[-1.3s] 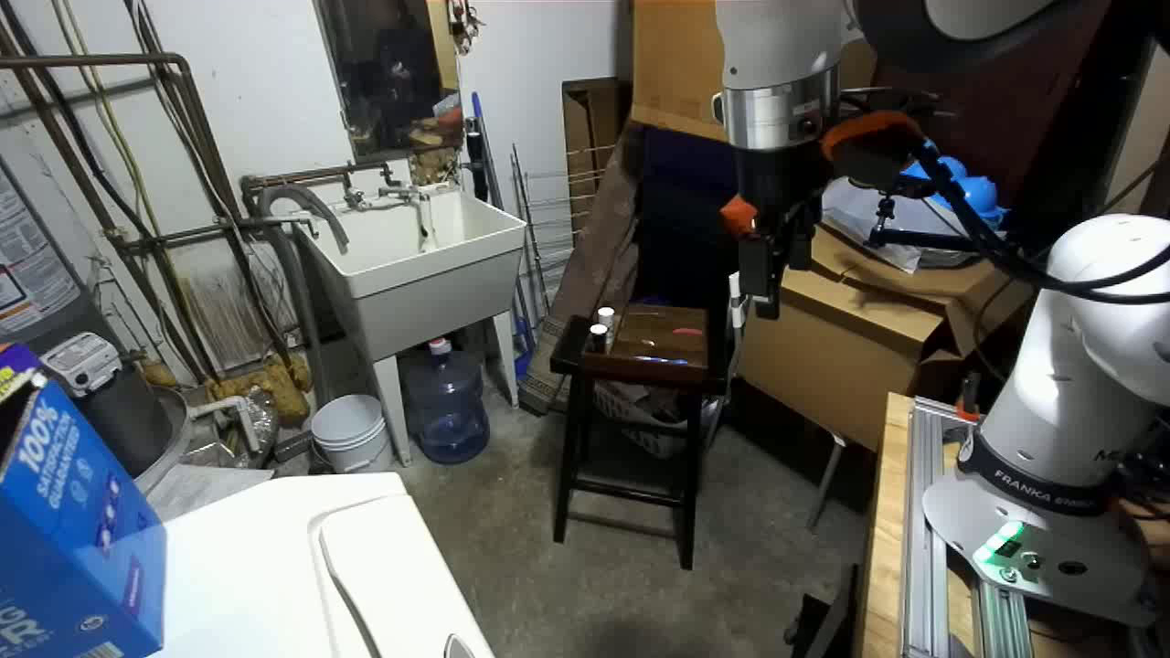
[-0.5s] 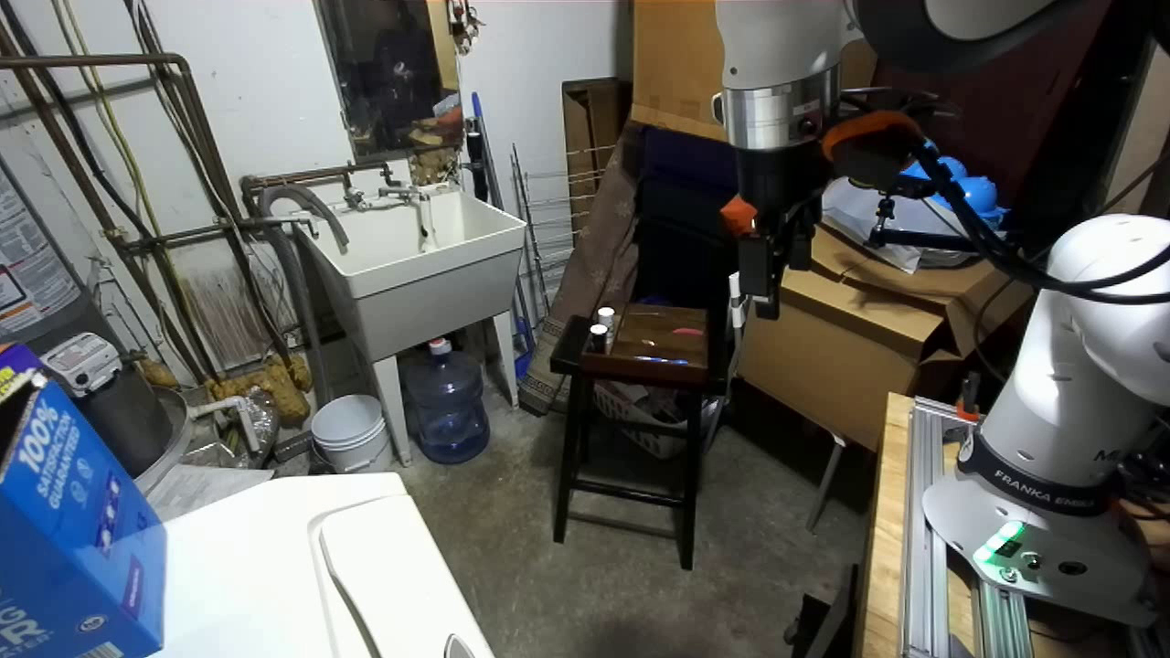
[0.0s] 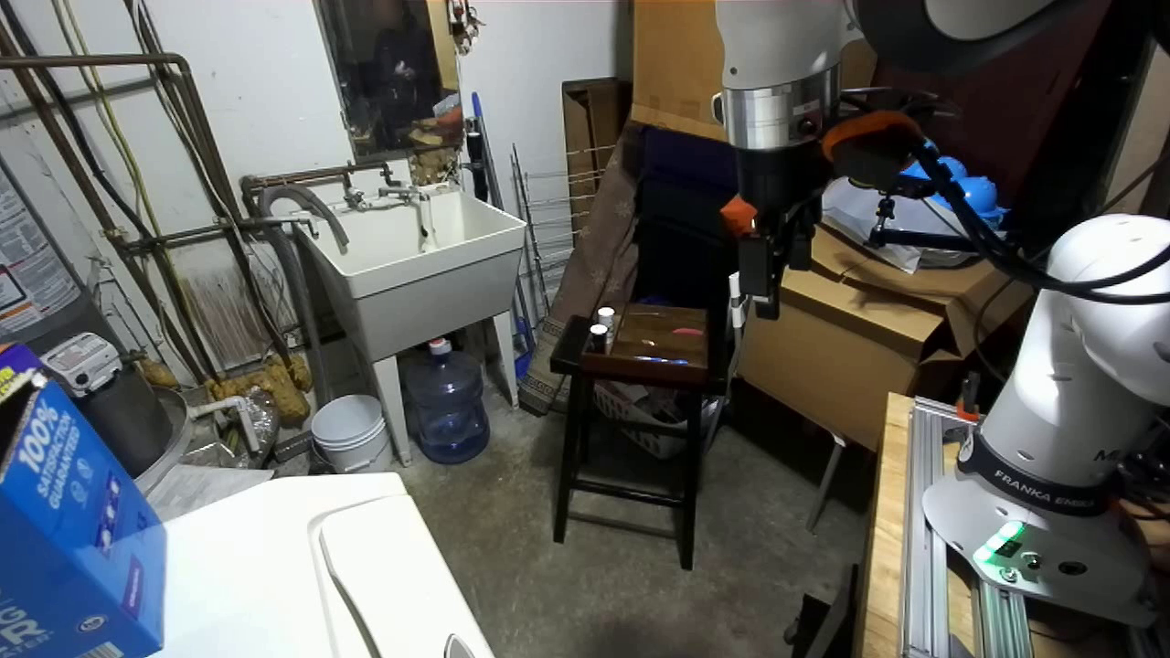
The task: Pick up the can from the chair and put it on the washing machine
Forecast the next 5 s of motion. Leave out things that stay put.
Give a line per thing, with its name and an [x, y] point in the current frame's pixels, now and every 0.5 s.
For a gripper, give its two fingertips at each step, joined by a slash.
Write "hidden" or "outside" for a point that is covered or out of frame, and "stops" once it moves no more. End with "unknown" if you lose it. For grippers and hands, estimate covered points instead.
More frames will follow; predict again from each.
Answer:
gripper: [796, 267]/[765, 312] [796, 267]/[765, 311] [802, 277]/[759, 310] [807, 280]/[764, 304] [800, 279]/[759, 302] [796, 277]/[754, 299] [731, 240]/[694, 254] [685, 239]/[652, 252] [687, 236]/[654, 248] [682, 242]/[651, 257] [641, 275]/[623, 293]

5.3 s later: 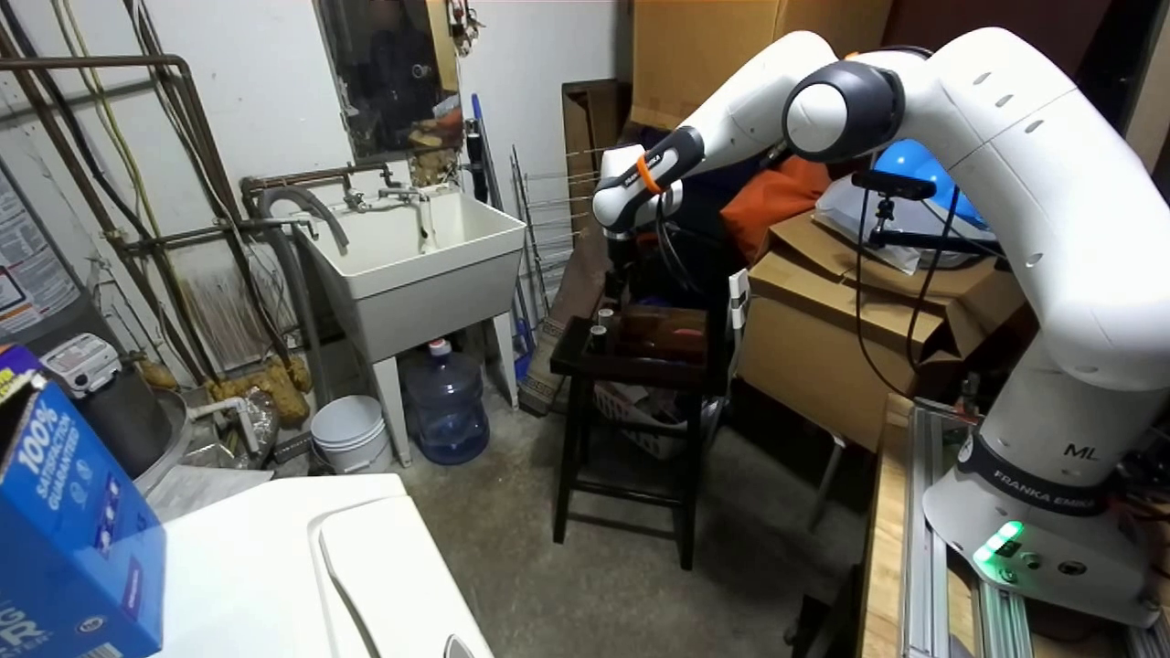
black can with silver top: [598, 338] [598, 338] [598, 338] [598, 338] [598, 338] [598, 338] [598, 338] [598, 338] [589, 315] [568, 289] [507, 286]
gripper: [634, 292]/[619, 309] [620, 287]/[607, 306] [597, 305]/[589, 325] [603, 316]/[593, 333] [614, 321]/[603, 338] [611, 318]/[599, 336] [607, 323]/[596, 340] [600, 331]/[593, 341] [594, 320]/[588, 329] [572, 272]/[567, 281] [503, 264]/[504, 276]

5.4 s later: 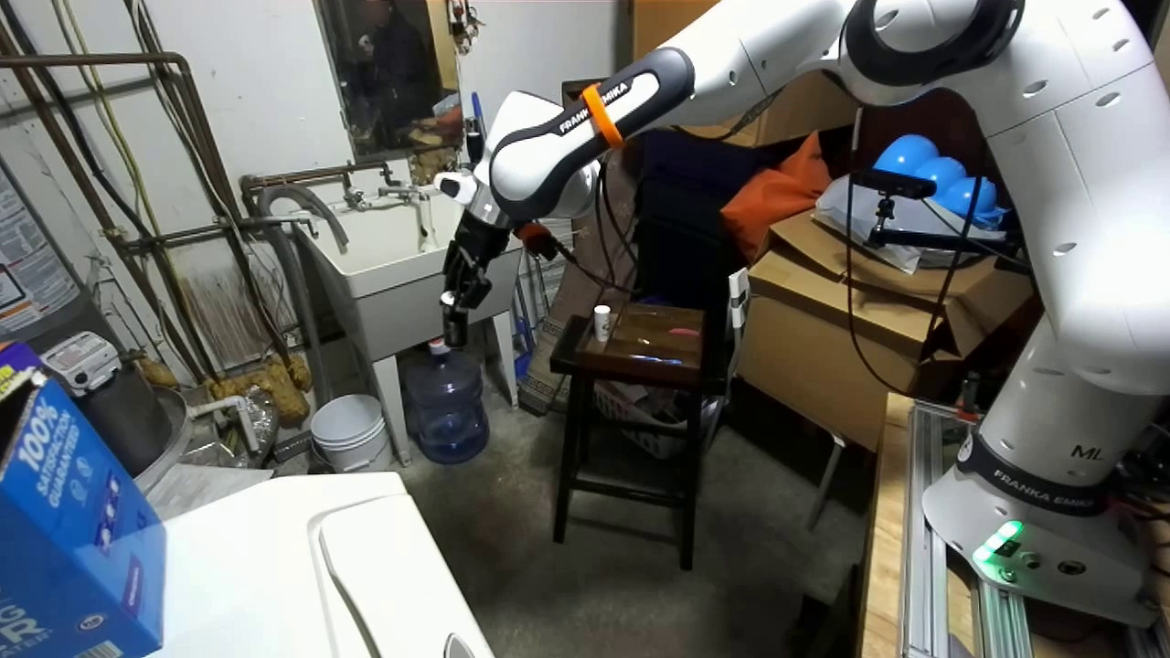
black can with silver top: [453, 320] [447, 339] [441, 358] [408, 366] [317, 396] [265, 432] [233, 468] [221, 505] [236, 529] stops
gripper: [446, 307]/[453, 322] [426, 349]/[438, 364] [429, 347]/[441, 362] [404, 350]/[417, 366] [286, 372]/[307, 391] [195, 426]/[221, 447] [174, 433]/[200, 456] [204, 494]/[226, 516] [222, 508]/[237, 531] [219, 509]/[232, 532] [216, 514]/[229, 536]

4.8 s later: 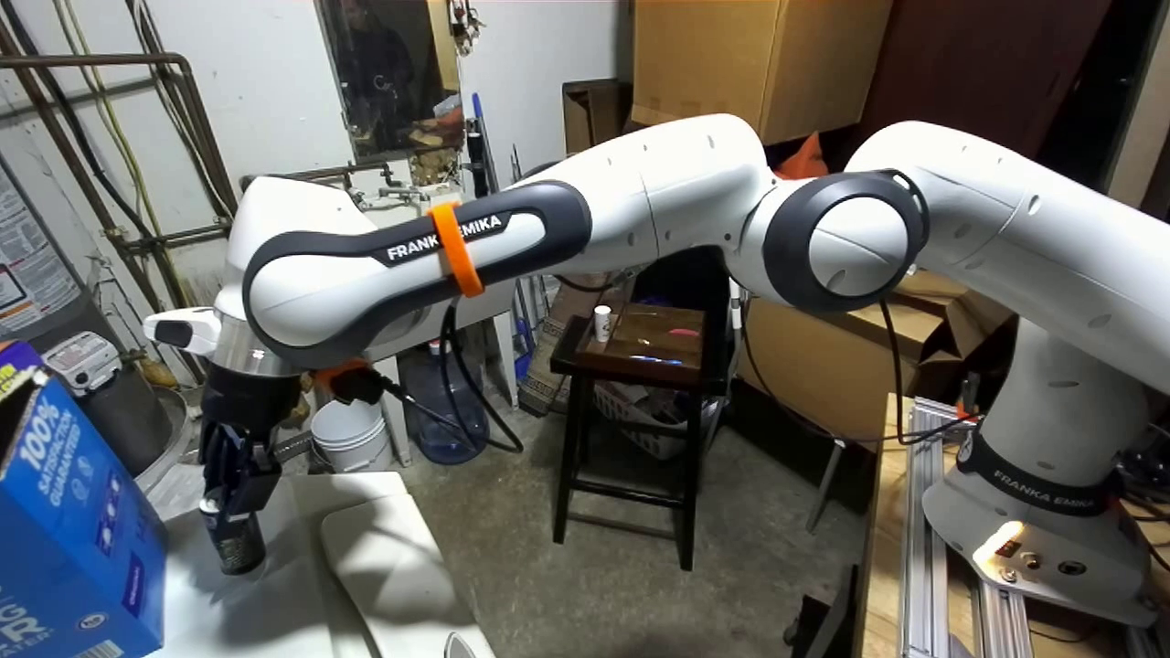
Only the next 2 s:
gripper: [218, 510]/[230, 533] [222, 522]/[236, 545] [216, 516]/[243, 557] [200, 485]/[229, 534] [140, 453]/[167, 513]

